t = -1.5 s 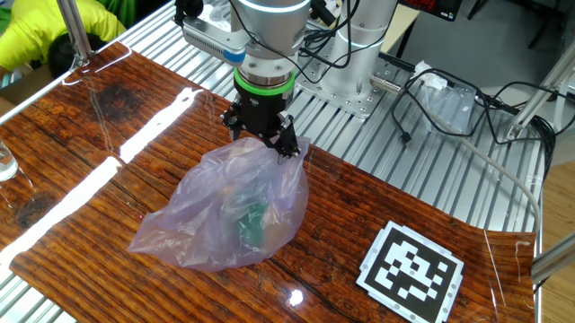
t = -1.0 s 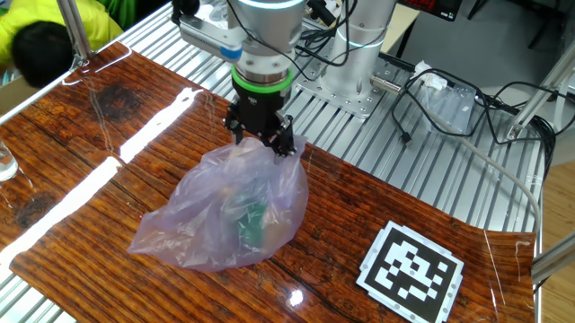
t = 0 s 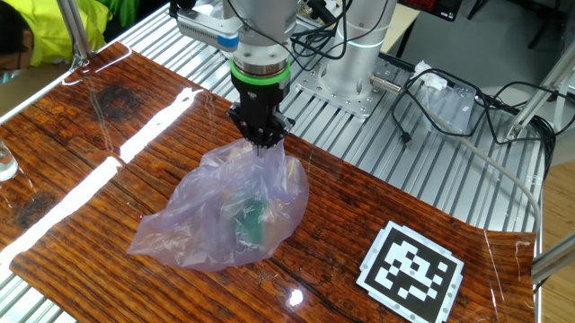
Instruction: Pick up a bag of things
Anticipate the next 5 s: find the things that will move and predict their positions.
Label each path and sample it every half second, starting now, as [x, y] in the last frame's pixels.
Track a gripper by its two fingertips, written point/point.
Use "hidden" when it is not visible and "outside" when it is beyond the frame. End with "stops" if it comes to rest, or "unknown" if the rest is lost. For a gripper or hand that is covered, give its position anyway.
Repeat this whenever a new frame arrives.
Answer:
gripper: [263, 153]/[262, 153] [263, 154]/[263, 154] [264, 153]/[264, 153] [266, 153]/[266, 153] [267, 152]/[267, 152] [268, 148]/[268, 148] [269, 144]/[269, 144] [270, 140]/[270, 140] [268, 136]/[268, 136] [271, 129]/[271, 129] [273, 120]/[273, 120]

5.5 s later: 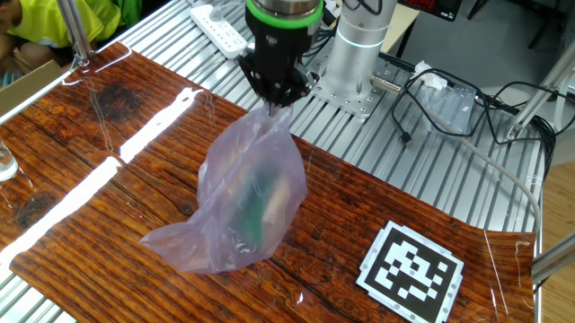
gripper: [272, 108]/[272, 108] [268, 101]/[268, 101] [260, 95]/[260, 95] [258, 92]/[258, 92] [257, 91]/[257, 91] stops

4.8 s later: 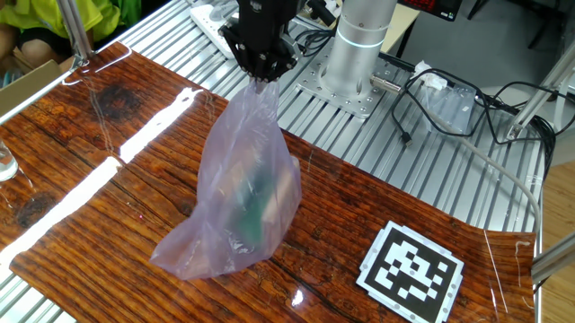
purple plastic bag of items: [237, 191] [232, 191] [229, 191] [229, 191] [230, 190] [232, 190] [234, 189] [233, 189] [231, 189] [240, 184] [242, 176]
gripper: [257, 88]/[257, 88] [257, 88]/[257, 88] [256, 88]/[256, 88] [257, 89]/[257, 89] [257, 88]/[257, 88] [257, 88]/[257, 88] [256, 90]/[256, 90] [256, 90]/[256, 90] [257, 89]/[257, 89] [259, 73]/[259, 73] [261, 54]/[261, 54]

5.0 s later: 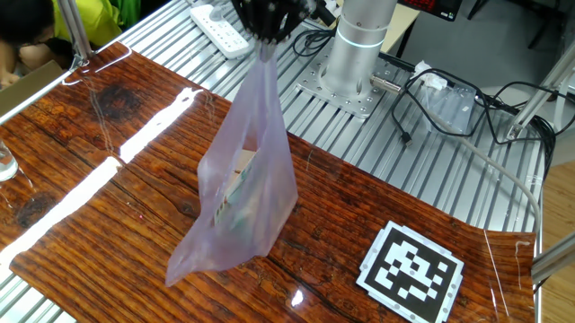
purple plastic bag of items: [242, 176] [232, 161] [228, 153] [236, 145] [256, 131] [246, 143] [214, 172] [214, 174] [214, 176] stops
gripper: [259, 53]/[259, 53] [260, 31]/[260, 31] [259, 20]/[259, 20] [259, 1]/[259, 1] outside outside outside outside outside outside outside

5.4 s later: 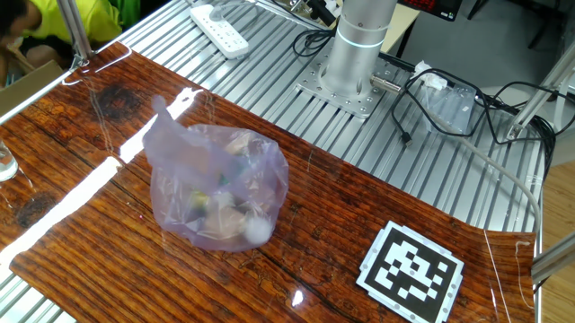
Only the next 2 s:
gripper: outside [237, 30]/[237, 30] [238, 65]/[238, 65] [240, 78]/[240, 78] [240, 83]/[240, 83]

